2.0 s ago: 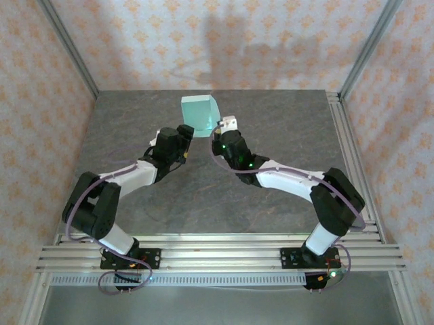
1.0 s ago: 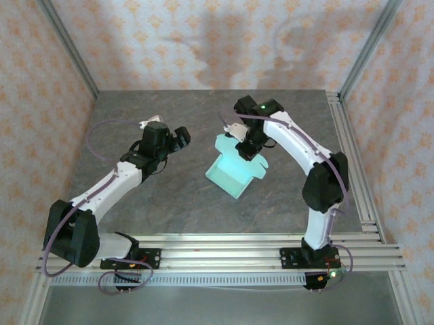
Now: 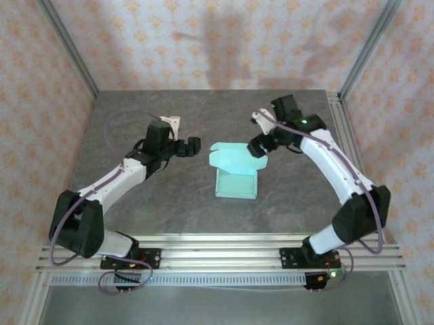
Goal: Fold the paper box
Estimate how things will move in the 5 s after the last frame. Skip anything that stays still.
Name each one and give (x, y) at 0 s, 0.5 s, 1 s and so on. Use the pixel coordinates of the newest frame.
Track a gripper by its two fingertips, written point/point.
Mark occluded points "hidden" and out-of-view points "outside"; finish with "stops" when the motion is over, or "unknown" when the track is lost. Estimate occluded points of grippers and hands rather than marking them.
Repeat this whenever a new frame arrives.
robot's left gripper: (176, 139)/(198, 141) (194, 128)/(209, 144) (195, 135)/(207, 151) (195, 135)/(208, 151) (196, 135)/(208, 152) (196, 136)/(209, 152) (198, 138)/(210, 154) (210, 137)/(215, 147) (213, 144)/(215, 149) (215, 151)/(215, 152) (216, 151)/(216, 151)
robot's right gripper: (252, 149)/(267, 137) (258, 158)/(266, 147) (263, 158)/(266, 154) stops

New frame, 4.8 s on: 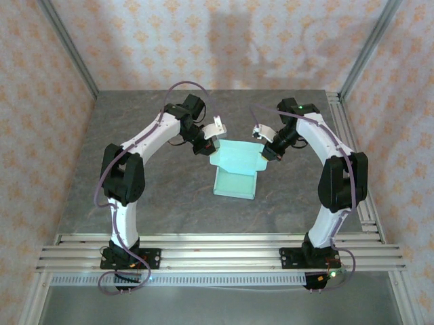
mint green paper box: (237, 168) (236, 158) (236, 146) (237, 137) (239, 136) (241, 137) (239, 138) (234, 132) (236, 129) (235, 142) (233, 146)
robot's left gripper: (215, 152)/(215, 152) (216, 141)/(216, 141) (217, 132)/(217, 132) (218, 125)/(219, 125) (222, 125)/(222, 125) (222, 128)/(223, 128) (222, 133)/(223, 133) (213, 131)/(224, 132) (206, 126)/(224, 130) (188, 125)/(209, 128) (199, 129)/(210, 135)
robot's right gripper: (263, 158)/(263, 158) (262, 149)/(262, 149) (260, 140)/(260, 140) (258, 129)/(258, 129) (259, 129)/(259, 129) (259, 130)/(259, 130) (258, 133)/(258, 133) (254, 126)/(255, 126) (260, 123)/(260, 122) (258, 136)/(258, 136) (256, 141)/(256, 141)

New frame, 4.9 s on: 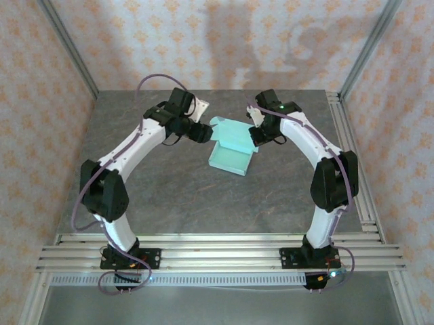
robot's left gripper: (197, 129)/(209, 134) (202, 128)/(211, 137) (203, 130)/(209, 136) (207, 135)/(210, 139) (208, 139)/(208, 139) (212, 137)/(212, 137) (216, 132)/(216, 132) (218, 133)/(219, 133) (218, 134)/(219, 134) (220, 138)/(220, 138) (220, 141)/(220, 141)

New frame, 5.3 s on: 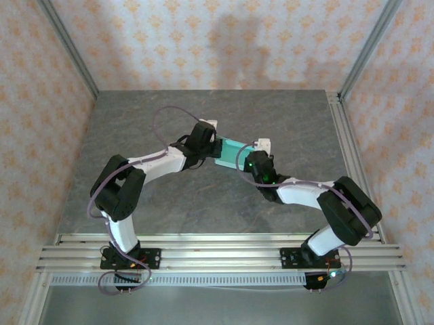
robot's left gripper: (219, 145)/(219, 145) (217, 149)/(217, 149) (216, 150)/(216, 150) (214, 151)/(217, 151) (205, 153)/(217, 155) (195, 145)/(214, 147) (207, 152)/(217, 150) (214, 151)/(216, 150) (214, 150)/(216, 150) (214, 149)/(214, 149) (209, 152)/(215, 150)
robot's right gripper: (254, 152)/(255, 152) (250, 153)/(255, 152) (239, 151)/(262, 146) (250, 131)/(269, 134) (245, 146)/(263, 151) (244, 151)/(259, 155) (245, 151)/(253, 154) (242, 150)/(254, 154) (252, 145)/(264, 153) (244, 142)/(252, 150) (245, 141)/(248, 146)

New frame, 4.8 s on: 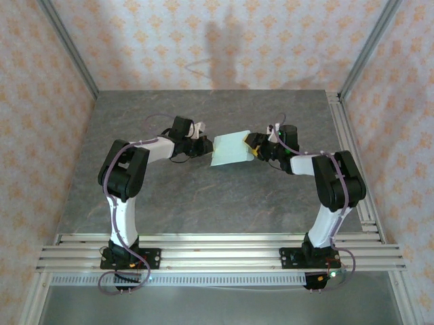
mint green paper box: (233, 149) (233, 148) (241, 137) (246, 131) (246, 135) (243, 138) (241, 140) (237, 141) (233, 151) (227, 166) (226, 173)
robot's left gripper: (213, 150)/(214, 149) (197, 151)/(215, 148) (187, 128)/(208, 135) (196, 132)/(212, 151) (210, 131)/(222, 154) (220, 135)/(226, 153) (222, 137)/(225, 147) (222, 140)/(225, 149) (208, 150)/(212, 159) (208, 168)/(210, 178) (208, 172)/(210, 181)
robot's right gripper: (244, 140)/(248, 146) (246, 140)/(249, 146) (256, 131)/(259, 137) (266, 125)/(267, 131) (264, 130)/(263, 138) (261, 135)/(260, 142) (259, 135)/(259, 142) (260, 131)/(259, 143) (269, 132)/(274, 143) (262, 148)/(276, 146) (249, 163)/(257, 158)

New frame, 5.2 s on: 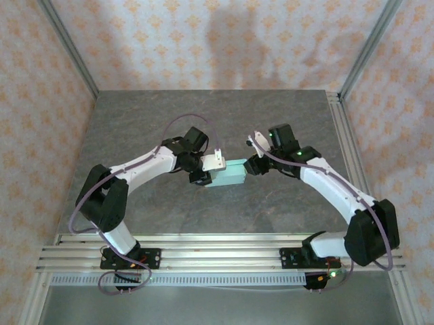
mint green paper box: (226, 173) (226, 173) (227, 173) (230, 169) (230, 169) (231, 169) (232, 168) stops
robot's left gripper: (209, 172)/(210, 180) (209, 172)/(211, 180) (209, 170)/(211, 184) (207, 164)/(213, 185) (197, 151)/(213, 167) (205, 157)/(212, 160) (210, 157)/(211, 158) (213, 157)/(213, 157) stops
robot's right gripper: (245, 165)/(252, 159) (248, 162)/(248, 162) (249, 160)/(249, 160) (253, 157)/(253, 157) (255, 158)/(255, 158) stops

